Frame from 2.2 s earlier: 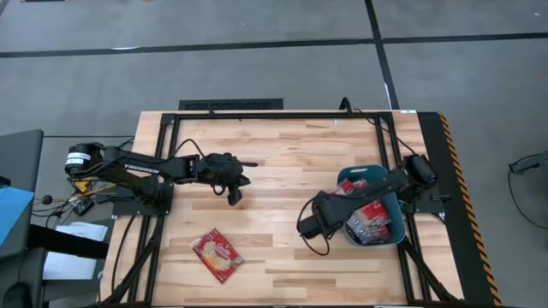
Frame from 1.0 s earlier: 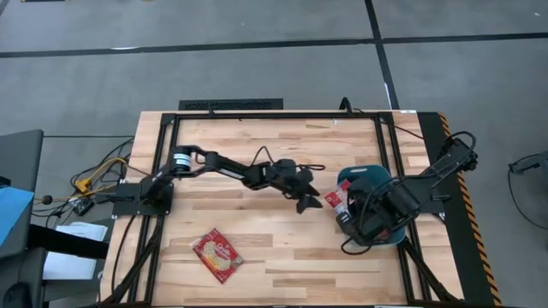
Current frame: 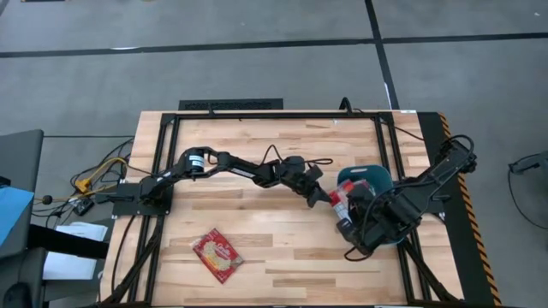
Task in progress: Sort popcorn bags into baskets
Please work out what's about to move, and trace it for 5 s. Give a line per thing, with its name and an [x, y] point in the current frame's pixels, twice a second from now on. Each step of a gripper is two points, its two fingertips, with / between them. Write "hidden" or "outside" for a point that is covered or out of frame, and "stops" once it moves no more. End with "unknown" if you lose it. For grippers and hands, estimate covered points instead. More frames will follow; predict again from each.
red popcorn bag: [342, 210] [339, 218] [309, 235] [291, 242] [277, 243] [267, 243] [266, 240] [269, 234] [269, 231] [275, 226] [296, 214]
robot's left gripper: [332, 199]/[332, 200] [326, 214]/[326, 214] [309, 228]/[309, 228] [288, 240]/[288, 240] [270, 243]/[270, 243] [258, 241]/[258, 241] [256, 238]/[256, 238] [262, 227]/[262, 227] [263, 223]/[263, 223] [264, 216]/[264, 216] [270, 195]/[266, 195]
robot's right gripper: [350, 211]/[354, 208] [352, 216]/[357, 211] [346, 216]/[357, 202] [325, 220]/[332, 202] [309, 233]/[314, 214] [290, 236]/[291, 216] [278, 237]/[277, 217] [278, 240]/[274, 220] [278, 237]/[276, 228] [278, 234]/[278, 232] [289, 221]/[289, 219]

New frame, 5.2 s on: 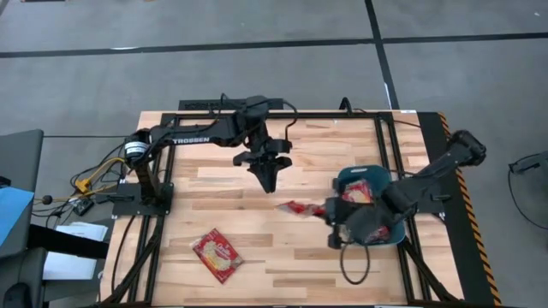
red popcorn bag: [305, 209] [333, 208] [355, 208] stops
robot's left gripper: [272, 190]/[268, 189] [273, 191]/[269, 190] [275, 191]/[271, 191] [278, 193]/[275, 194] [279, 194]/[275, 194] [276, 195]/[273, 196] [257, 186]/[255, 188] [240, 188]/[238, 191] [236, 195]/[235, 198] [196, 213]/[195, 217] [195, 225]/[196, 228]
robot's right gripper: [307, 213]/[307, 212] [346, 204]/[346, 203] [366, 201]/[366, 199] [368, 205]/[368, 201] [371, 217]/[372, 206] [379, 225]/[380, 211] [339, 224]/[342, 216] [333, 216]/[333, 216] [344, 220]/[345, 218] [332, 225]/[332, 224] [324, 229]/[325, 226]

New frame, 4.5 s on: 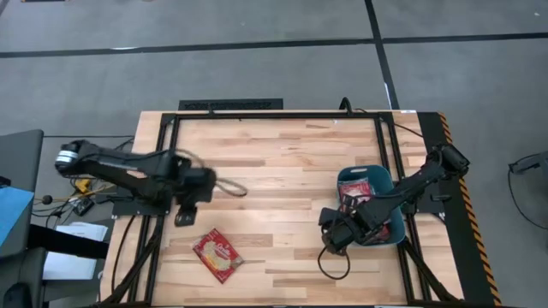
red popcorn bag: [218, 256] [218, 256] [218, 256] [220, 250] [223, 232] [225, 222] [225, 222] [228, 224] [233, 227] [239, 229] [246, 218]
robot's left gripper: [196, 213]/[195, 217] [195, 225]/[196, 228] [210, 237]/[210, 237] [214, 238]/[214, 238] [246, 196]/[246, 196] [231, 188]/[231, 188] [213, 211]/[213, 211] [217, 209]/[217, 209] [236, 206]/[236, 206] [241, 211]/[241, 211] [239, 226]/[239, 226]
robot's right gripper: [332, 225]/[332, 224] [324, 229]/[325, 226] [320, 228]/[320, 226] [315, 227]/[316, 224] [296, 205]/[297, 203] [291, 202]/[294, 197] [290, 199]/[293, 194] stops

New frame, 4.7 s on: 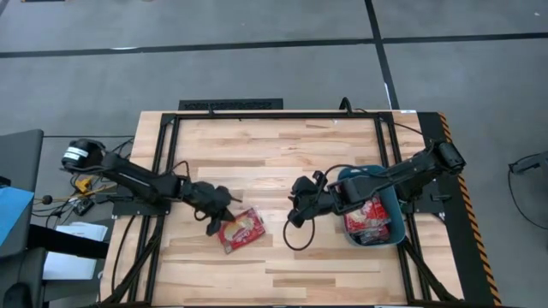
red popcorn bag: [241, 230] [249, 210] [258, 189] [261, 184] [267, 188] [268, 195] [268, 195] [268, 195] [270, 195] stops
robot's left gripper: [236, 219]/[236, 219] [243, 225]/[243, 225] [256, 185]/[256, 185] [241, 168]/[241, 168] [239, 191]/[239, 191] [256, 217]/[256, 217] [251, 193]/[251, 193] [254, 194]/[254, 194] [253, 194]/[253, 194] [255, 192]/[255, 192] [263, 196]/[263, 196]
robot's right gripper: [288, 198]/[291, 193] [287, 198]/[291, 193] [288, 198]/[291, 193] [288, 198]/[291, 193] [288, 198]/[291, 194] [292, 200]/[296, 196] [288, 201]/[292, 197] [285, 200]/[293, 195] [283, 203]/[292, 200] [279, 208]/[288, 205] [278, 206]/[287, 204]

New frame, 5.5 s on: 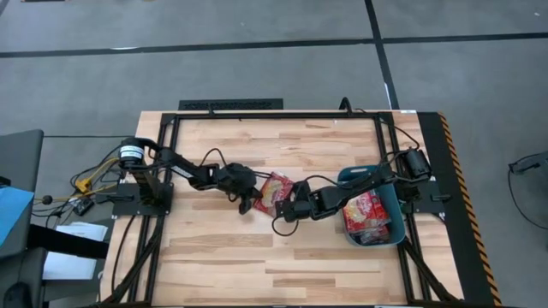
red popcorn bag: [274, 195] [273, 195] [273, 195] [276, 197] [279, 199] [347, 198] [358, 208] [367, 210] [367, 211] [362, 213] [352, 213]
robot's left gripper: [258, 197]/[258, 197] [256, 197]/[256, 197] [257, 196]/[257, 196] [259, 201]/[259, 201] [247, 189]/[247, 189] [240, 175]/[240, 175] [240, 174]/[240, 174] [239, 174]/[240, 174] [239, 173]/[239, 173] [242, 171]/[242, 171] [227, 164]/[227, 164]
robot's right gripper: [282, 205]/[292, 204] [280, 201]/[290, 201] [275, 199]/[283, 199] [277, 199]/[278, 199] [285, 200]/[286, 200] [354, 197]/[356, 196] [371, 209]/[373, 208] [377, 211]/[380, 210] [373, 211]/[382, 207] [369, 200]/[381, 197] [329, 177]/[335, 166]

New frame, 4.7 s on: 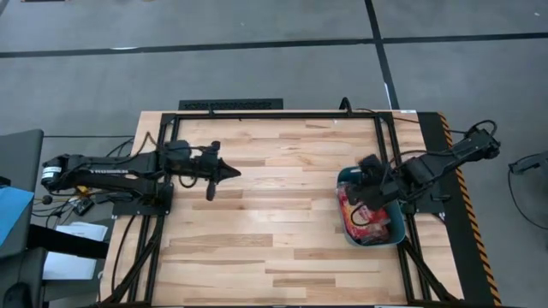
red popcorn bag: [360, 213] [348, 212] [344, 212] [345, 212] [345, 212] [345, 212] [345, 212] [349, 212] [355, 209] [352, 201] [351, 200]
robot's left gripper: [241, 172]/[241, 172] [225, 164]/[225, 164] [248, 182]/[248, 182] [291, 217]/[291, 217] [313, 226]/[313, 226] [327, 213]/[327, 213] [314, 225]/[314, 225] [323, 218]/[323, 218] [341, 215]/[341, 215] [346, 204]/[346, 204] [351, 203]/[351, 203]
robot's right gripper: [347, 185]/[356, 180] [329, 161]/[335, 150] [329, 165]/[331, 157] [329, 167]/[330, 158] [329, 169]/[330, 160] [329, 169]/[330, 160] [329, 173]/[330, 163] [329, 174]/[330, 165] [329, 174]/[330, 165] [330, 175]/[330, 166] [333, 177]/[332, 168]

